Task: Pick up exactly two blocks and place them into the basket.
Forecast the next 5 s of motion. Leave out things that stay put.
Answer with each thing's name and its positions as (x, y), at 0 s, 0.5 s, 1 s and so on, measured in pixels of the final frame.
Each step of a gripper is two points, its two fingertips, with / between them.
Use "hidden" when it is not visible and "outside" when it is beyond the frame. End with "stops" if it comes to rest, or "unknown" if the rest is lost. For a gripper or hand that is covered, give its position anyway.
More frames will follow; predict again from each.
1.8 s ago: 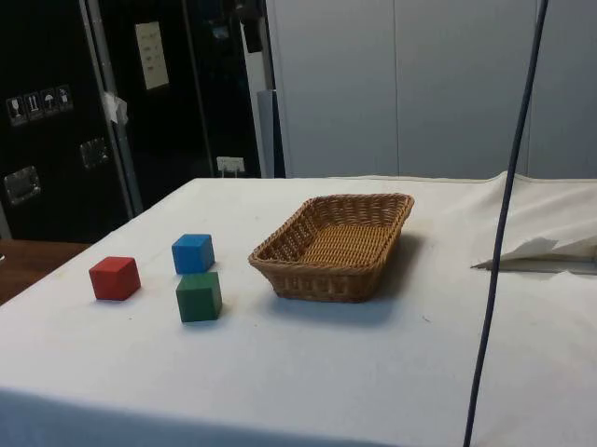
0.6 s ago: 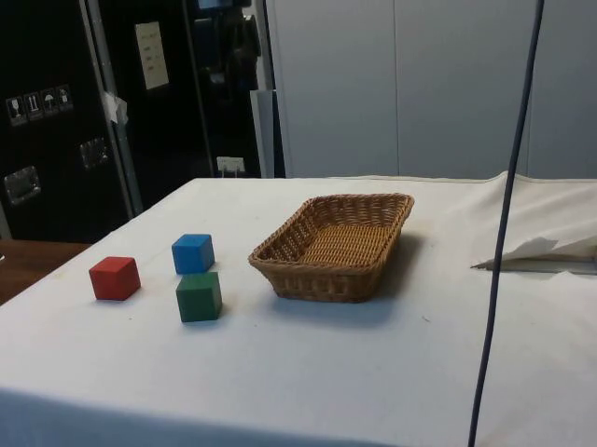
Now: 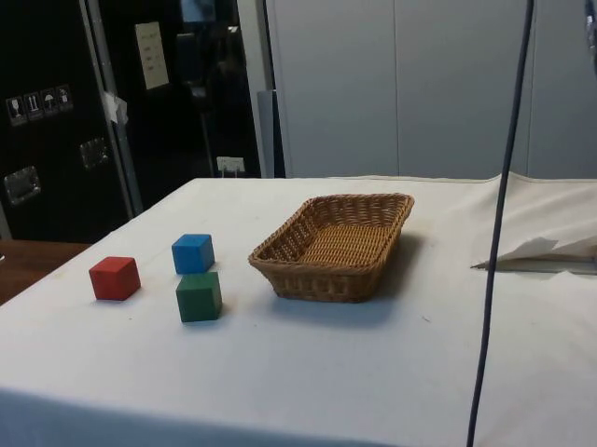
blue cube: (193, 254) (193, 254) (193, 254) (193, 254) (193, 254) (193, 254) (193, 254) (193, 254) (194, 249) (196, 229) (211, 208)
robot gripper: (202, 112)/(230, 98) (174, 142)/(204, 120) (169, 167)/(197, 144) (164, 192)/(190, 168) (162, 218)/(184, 193) (168, 244)/(187, 218) (174, 265)/(192, 236) (177, 270)/(193, 241) (181, 266)/(192, 244) (184, 245)/(195, 225) (199, 223)/(210, 205)

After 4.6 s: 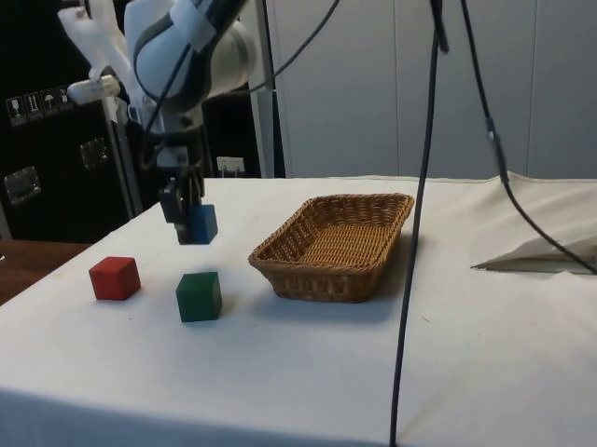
blue cube: (197, 224) (214, 204) (231, 183) (248, 162) (278, 165) (307, 172) (334, 193) (357, 212) (358, 222) (359, 228) (359, 228)
robot gripper: (185, 240)/(196, 221) (202, 219)/(213, 201) (220, 198)/(230, 181) (237, 177)/(247, 161) (266, 181)/(275, 165) (296, 189)/(303, 172) (324, 210)/(328, 191) (347, 227)/(349, 206) (344, 226)/(348, 202) (339, 213)/(343, 189) (308, 197)/(316, 175)

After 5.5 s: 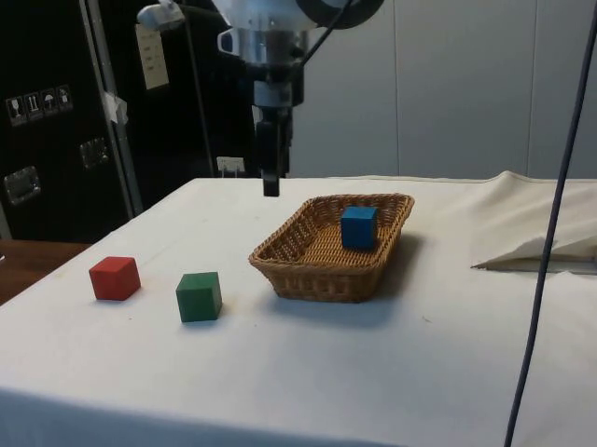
green cube: (199, 297) (199, 297) (199, 297) (199, 297) (199, 297) (199, 297) (199, 295) (202, 274) (210, 238) (237, 216) (276, 215)
robot gripper: (271, 194)/(282, 174) (228, 204)/(242, 180) (200, 229)/(215, 201) (182, 262)/(197, 231) (186, 291)/(200, 256) (194, 310)/(206, 273) (196, 309)/(204, 280) (199, 286)/(207, 263) (207, 248)/(215, 228) (234, 227)/(241, 207) (275, 225)/(279, 206)

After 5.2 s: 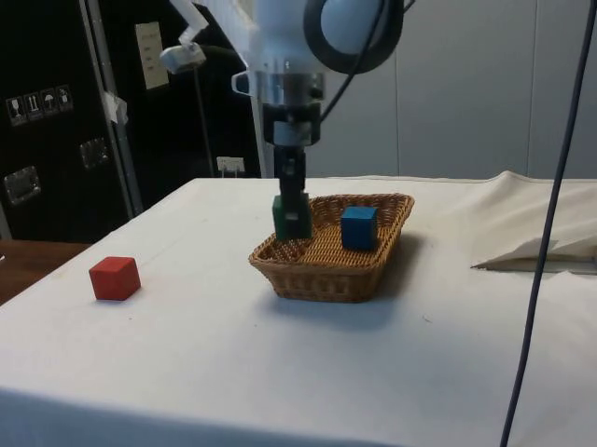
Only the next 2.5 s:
green cube: (292, 217) (321, 234) (334, 242) stops
robot gripper: (292, 227)/(295, 208) (324, 245)/(323, 224) (339, 256)/(335, 230) (337, 256)/(332, 225) (313, 234)/(311, 206) (289, 211)/(291, 187)

